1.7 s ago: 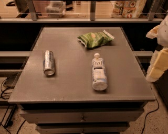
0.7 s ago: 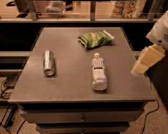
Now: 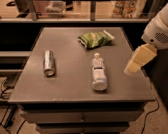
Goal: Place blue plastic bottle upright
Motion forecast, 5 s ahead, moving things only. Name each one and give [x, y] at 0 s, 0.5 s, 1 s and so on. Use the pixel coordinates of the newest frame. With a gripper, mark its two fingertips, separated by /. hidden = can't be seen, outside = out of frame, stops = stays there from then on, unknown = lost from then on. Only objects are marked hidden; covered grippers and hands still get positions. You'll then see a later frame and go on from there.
clear plastic bottle with blue and white label: [99, 72] [99, 72] [99, 72] [99, 72] [99, 72] [99, 72] [99, 72] [100, 72] [103, 72] [103, 67] [101, 59]
robot gripper: [127, 72]/[143, 39] [112, 72]/[127, 44] [101, 72]/[116, 49] [93, 71]/[109, 54] [91, 72]/[108, 55] [90, 73]/[106, 57] [88, 74]/[105, 58] [87, 74]/[104, 60] [91, 71]/[101, 63] [90, 65]/[100, 57] [88, 57]/[96, 47]

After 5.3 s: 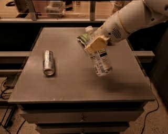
clear plastic bottle with blue and white label: [99, 53] [97, 45] [94, 44] [90, 45] [85, 43] [80, 42] [79, 41] [80, 41] [82, 43] [83, 46] [84, 48]
robot gripper: [87, 51]/[93, 41] [86, 45]/[91, 34] [83, 46]/[87, 33] [80, 49]/[80, 31] [76, 50]/[74, 29] [73, 49]/[70, 26] [73, 48]/[70, 24] [73, 48]/[73, 25] [75, 48]/[76, 27] [76, 49]/[79, 30] [77, 51]/[79, 33]

